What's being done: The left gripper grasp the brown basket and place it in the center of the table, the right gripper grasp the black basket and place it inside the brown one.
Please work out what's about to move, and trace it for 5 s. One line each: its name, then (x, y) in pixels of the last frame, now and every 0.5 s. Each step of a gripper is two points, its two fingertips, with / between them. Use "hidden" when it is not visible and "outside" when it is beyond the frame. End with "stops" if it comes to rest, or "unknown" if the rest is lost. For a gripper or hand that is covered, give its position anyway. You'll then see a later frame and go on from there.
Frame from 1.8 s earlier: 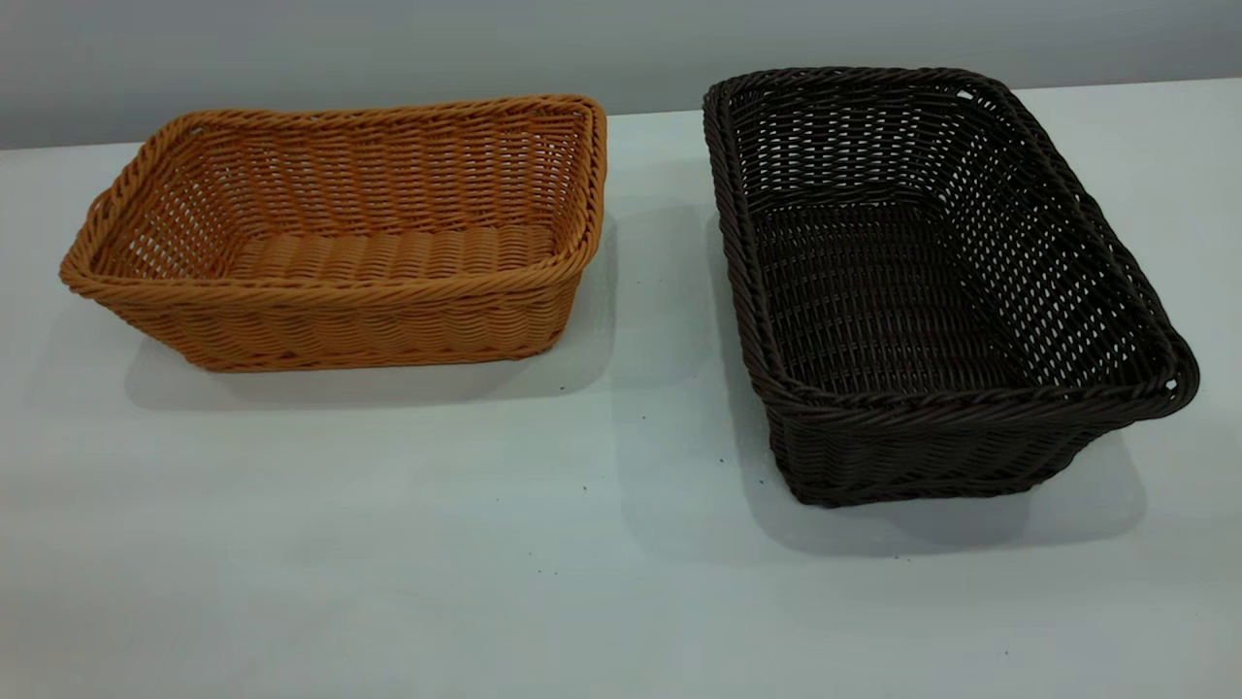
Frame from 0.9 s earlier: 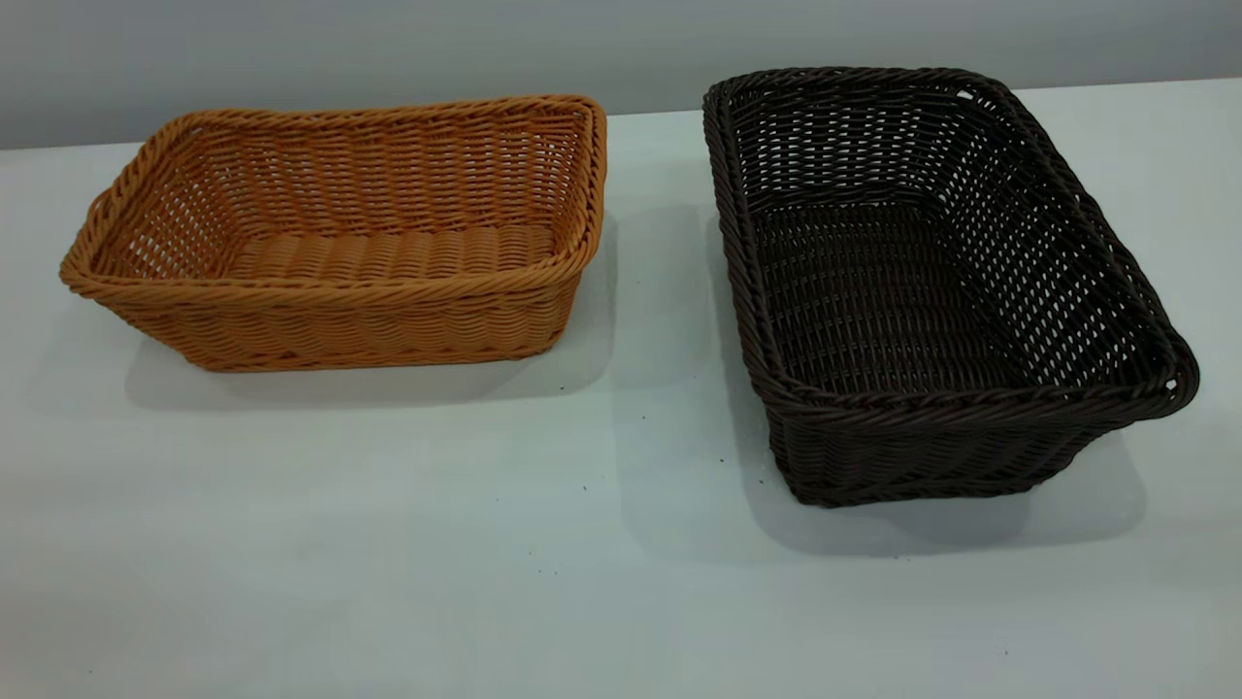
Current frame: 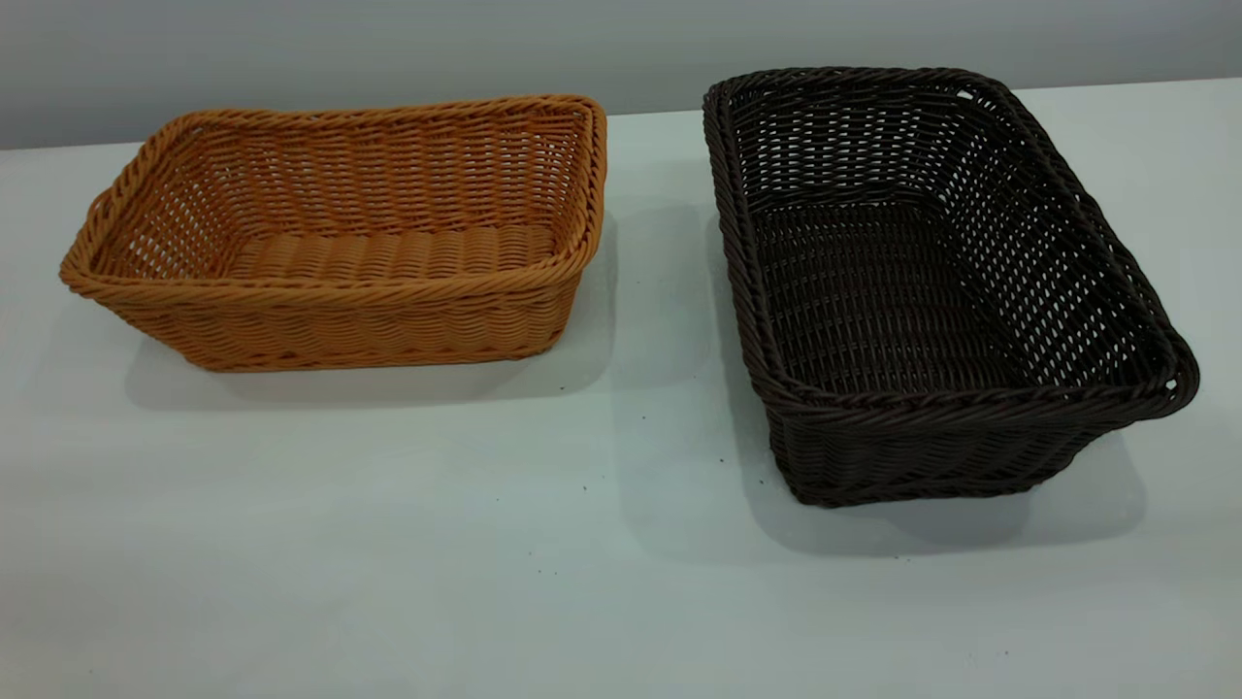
robot's left gripper: outside outside outside outside outside (147, 189)/(180, 262) (210, 205)/(243, 278) (238, 214)/(255, 297) (252, 250)/(263, 332) (253, 254)/(264, 335) (255, 262)/(265, 343)
robot's right gripper: outside outside outside outside outside outside outside (985, 193)/(1031, 312) (923, 322)/(966, 429) (919, 367)/(959, 458) (918, 399)/(950, 483)

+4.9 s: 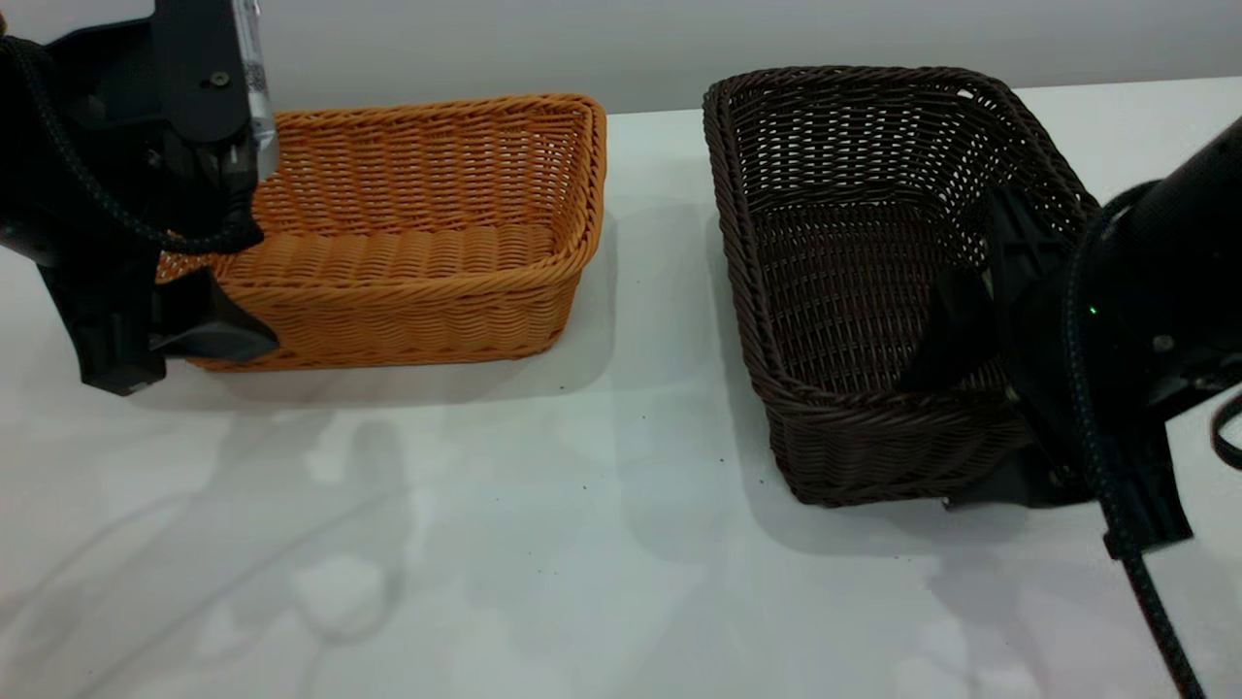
brown wicker basket: (353, 233) (353, 233) (353, 233) (353, 233) (353, 233) (355, 231) (341, 253) (359, 281) (467, 322) (558, 355) (583, 369)
black wicker basket: (924, 287) (920, 286) (916, 285) (866, 299) (890, 237) (870, 235) (894, 149) (933, 70) (997, 21) (1014, 6) (1004, 11)
robot's left gripper: (255, 260)/(265, 341) (256, 264)/(268, 340) (257, 264)/(269, 339) (261, 284)/(272, 359) (327, 259)/(337, 315) (363, 300)/(371, 347) (367, 349)/(369, 367) (408, 408)/(408, 420) (512, 458)/(512, 472) (607, 520)/(606, 536) (619, 528)/(618, 544)
robot's right gripper: (917, 408)/(952, 494) (896, 402)/(926, 475) (914, 453)/(925, 480) (902, 461)/(912, 481) (924, 403)/(933, 423) (914, 395)/(924, 414) (962, 243)/(970, 264) (963, 223)/(971, 245) (1065, 165)/(1071, 186) stops

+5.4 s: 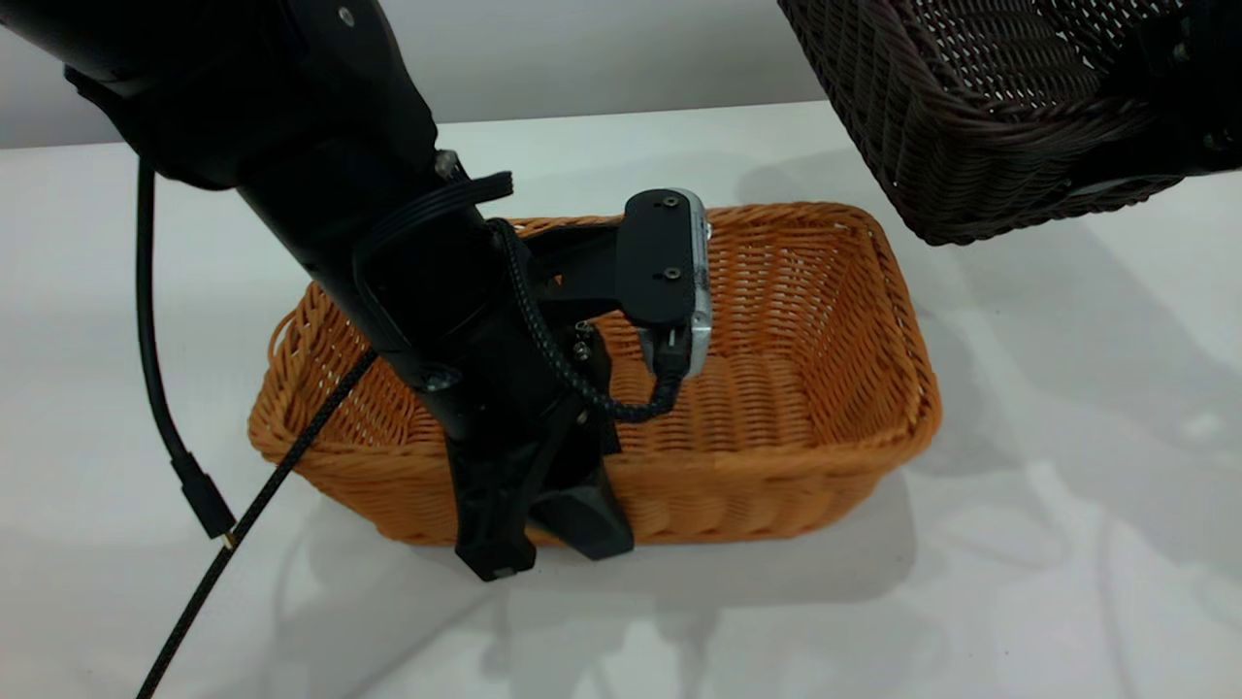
black wicker basket: (997, 16) (986, 23) (963, 31) (848, 5) (757, 65) (637, 190) (555, 183) (572, 217) (586, 251) (589, 280) (588, 306)
robot's left gripper: (620, 524)/(618, 556) (640, 384)/(639, 456) (653, 169)/(652, 254) outside outside stops
robot's right gripper: (1064, 163)/(1072, 185) (1061, 170)/(1070, 191) (1057, 178)/(1067, 199) (991, 88)/(1005, 109) (1083, 74)/(1106, 82) (921, 188)/(942, 194) (868, 198)/(889, 203) (851, 200)/(872, 206) (850, 260)/(870, 266) (851, 264)/(871, 269) (824, 260)/(891, 275)

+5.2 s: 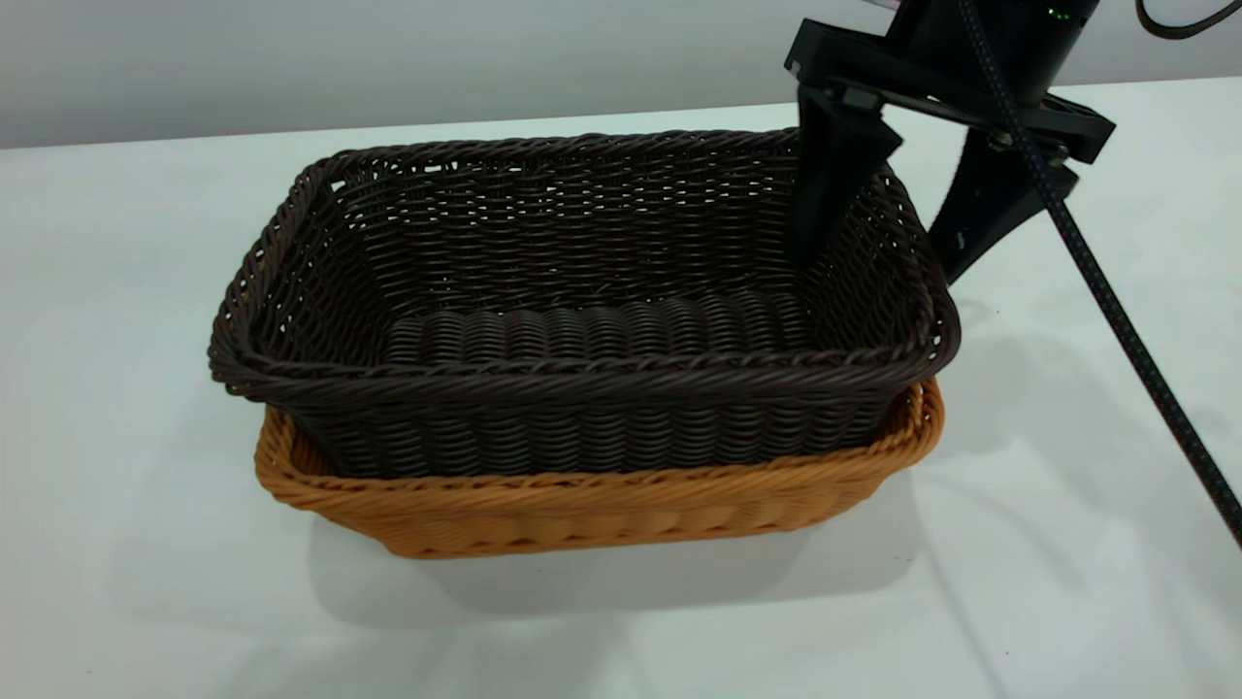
robot's right gripper: (808, 255)/(907, 277) (824, 234)/(936, 253) (731, 2)/(842, 48) outside outside stops

